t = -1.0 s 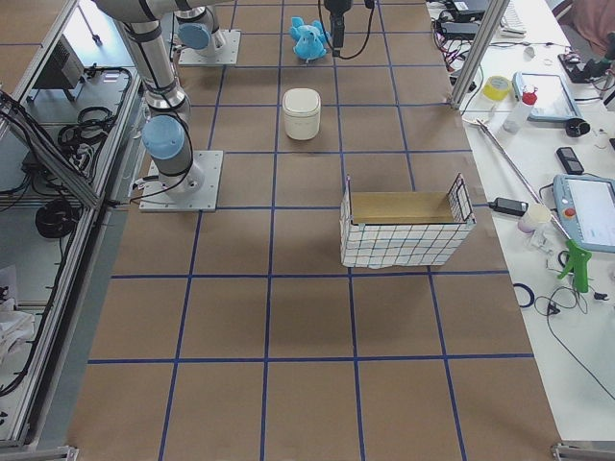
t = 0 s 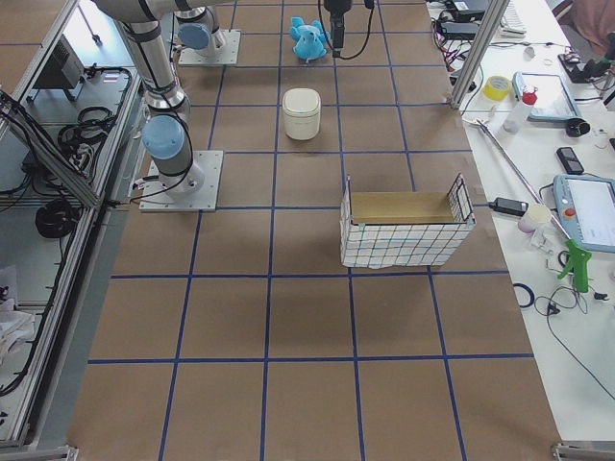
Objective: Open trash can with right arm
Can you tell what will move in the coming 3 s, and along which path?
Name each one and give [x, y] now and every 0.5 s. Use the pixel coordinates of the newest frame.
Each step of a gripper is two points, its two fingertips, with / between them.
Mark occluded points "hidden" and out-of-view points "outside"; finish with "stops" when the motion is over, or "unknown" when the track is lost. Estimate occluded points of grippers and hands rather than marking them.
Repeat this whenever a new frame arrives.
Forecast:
black gripper: [336, 56]/[336, 56] [323, 72]/[323, 72] [310, 87]/[310, 87] [305, 98]/[305, 98] [302, 104]/[302, 104] [311, 85]/[311, 85] [321, 65]/[321, 65]

